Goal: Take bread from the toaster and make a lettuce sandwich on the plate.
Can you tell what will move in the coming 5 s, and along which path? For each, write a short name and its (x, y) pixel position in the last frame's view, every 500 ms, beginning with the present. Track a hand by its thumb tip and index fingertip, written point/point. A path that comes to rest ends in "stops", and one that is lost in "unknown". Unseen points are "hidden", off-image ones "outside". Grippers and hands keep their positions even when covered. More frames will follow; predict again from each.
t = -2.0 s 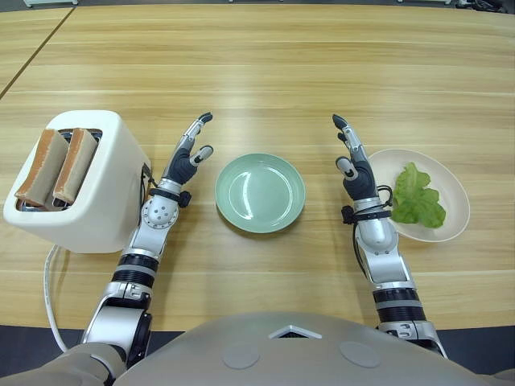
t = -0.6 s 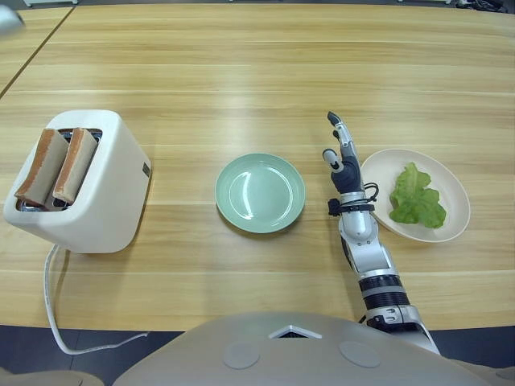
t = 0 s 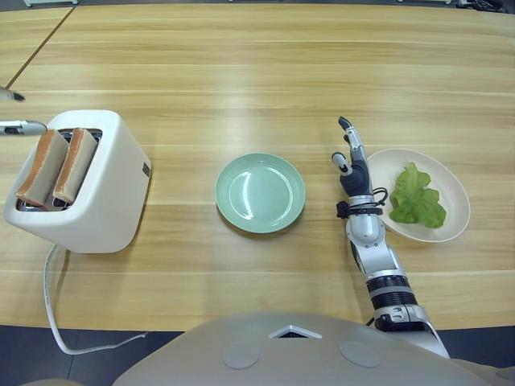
bread slice: (47, 171) (39, 171) (37, 121) (85, 23) (234, 157) (247, 181) (248, 195) (247, 200) stops
green lettuce leaf: (417, 199) (417, 199) (418, 199) (418, 199) hidden (417, 199) (417, 199) (417, 199) (420, 199) (414, 193) (313, 167)
green plate: (260, 193) (260, 193) (260, 193) (260, 193) (260, 193) (259, 195) (252, 198) (247, 201) stops
cream plate: (414, 195) (414, 195) (414, 195) (414, 195) (414, 195) (414, 195) (414, 195) (414, 195) (418, 194) (431, 188) (431, 188)
left robot hand: (45, 129)/(23, 98) (50, 161)/(27, 138) (50, 103)/(35, 80) outside (243, 144)/(245, 124) (256, 168)/(260, 153) (258, 181)/(266, 167) (259, 168)/(270, 142) (259, 111)/(274, 63) (265, 145)/(281, 94) (260, 129)/(272, 78)
right robot hand: (335, 155)/(340, 118) (342, 158)/(349, 121) (341, 158)/(348, 120) (339, 154)/(345, 117) (400, 123)/(405, 63) (394, 151)/(412, 99) (395, 178)/(415, 134) (403, 195)/(422, 157) (407, 204)/(424, 173) (409, 192)/(407, 174) (313, 165)/(308, 151)

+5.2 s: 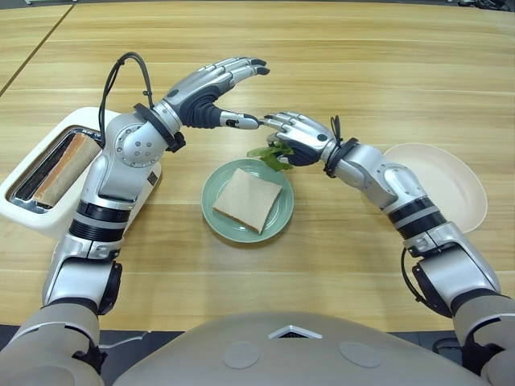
green lettuce leaf: (273, 156) (241, 177) (224, 195) (224, 195) (224, 195) (223, 195) (223, 195) (227, 195) (237, 193) (245, 195) (245, 197)
left robot hand: (258, 123)/(268, 72) (260, 126)/(268, 79) (257, 127)/(266, 81) (256, 127)/(263, 83) (253, 127)/(260, 83) (252, 128)/(259, 85) (251, 129)/(259, 86) (251, 129)/(258, 87) (249, 129)/(257, 88) (249, 129)/(256, 89) (206, 138)/(207, 95)
right robot hand: (274, 154)/(269, 142) (249, 180)/(237, 162) (244, 209)/(221, 160) (253, 209)/(237, 181) (251, 210)/(239, 188) (251, 205)/(240, 187) (251, 199)/(241, 186) (256, 193)/(248, 184) (269, 188)/(262, 179) (276, 193)/(267, 183) (280, 210)/(265, 157)

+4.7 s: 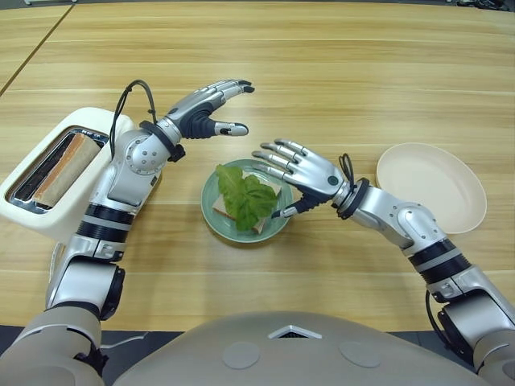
bread slice: (247, 200) (247, 200) (247, 200) (247, 200) (247, 200) (247, 200) (247, 200) (247, 200) (246, 203) (245, 207) (243, 211)
bread slice: (71, 172) (71, 172) (71, 172) (71, 172) (63, 131) (51, 63) (116, 93) (200, 146) (237, 175) (242, 188) (248, 201)
green lettuce leaf: (245, 197) (245, 197) (245, 197) (245, 197) (245, 197) (245, 197) (246, 198) (246, 198) (245, 201) (243, 206) (241, 210)
green plate: (247, 201) (247, 201) (247, 201) (247, 201) (247, 201) (247, 201) (247, 201) (247, 201) (247, 203) (246, 207) (245, 211)
left robot hand: (247, 130)/(253, 90) (178, 143)/(176, 99) (109, 156)/(98, 108) (103, 169)/(82, 127) (80, 127)/(63, 97) (46, 48)/(43, 34) (113, 78)/(116, 66) (205, 136)/(212, 122) (244, 165)/(255, 151) (249, 173)/(261, 161) (253, 182)/(267, 171)
right robot hand: (273, 216)/(253, 166) (285, 206)/(272, 151) (298, 196)/(291, 136) (299, 200)/(291, 141) (297, 204)/(287, 146) (292, 209)/(280, 151) (298, 195)/(288, 133) (308, 176)/(300, 109) (306, 187)/(290, 122) (297, 216)/(267, 158) (288, 246)/(244, 195)

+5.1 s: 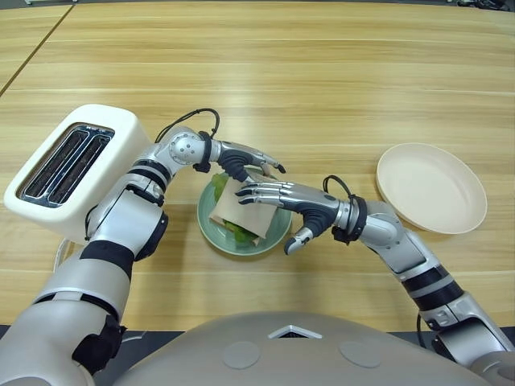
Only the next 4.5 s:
bread slice: (243, 212) (237, 214) (239, 215) (233, 222) (239, 208) (239, 208) (239, 203) (250, 175) (260, 151) (259, 150)
bread slice: (249, 203) (244, 202) (249, 203) (242, 211) (245, 195) (245, 195) (245, 191) (256, 163) (266, 139) (266, 138)
green lettuce leaf: (241, 211) (235, 211) (236, 211) (229, 219) (234, 206) (234, 206) (234, 201) (243, 172) (253, 147) (253, 146)
green plate: (245, 212) (239, 214) (240, 215) (236, 219) (241, 207) (241, 207) (241, 201) (251, 173) (262, 148) (262, 147)
left robot hand: (254, 184)/(268, 173) (255, 186)/(264, 174) (264, 188)/(269, 175) (277, 158)/(284, 135) (211, 16)/(236, 12) (196, 212)/(207, 211) (199, 270)/(206, 269) (227, 227)/(232, 224) (219, 177)/(233, 156) (180, 148)/(206, 101)
right robot hand: (286, 252)/(239, 202) (273, 256)/(232, 209) (270, 266)/(231, 219) (264, 273)/(224, 228) (268, 241)/(234, 191) (287, 268)/(269, 250) (281, 266)/(271, 260) (273, 226)/(268, 219) (309, 186)/(303, 144) (352, 179)/(343, 84)

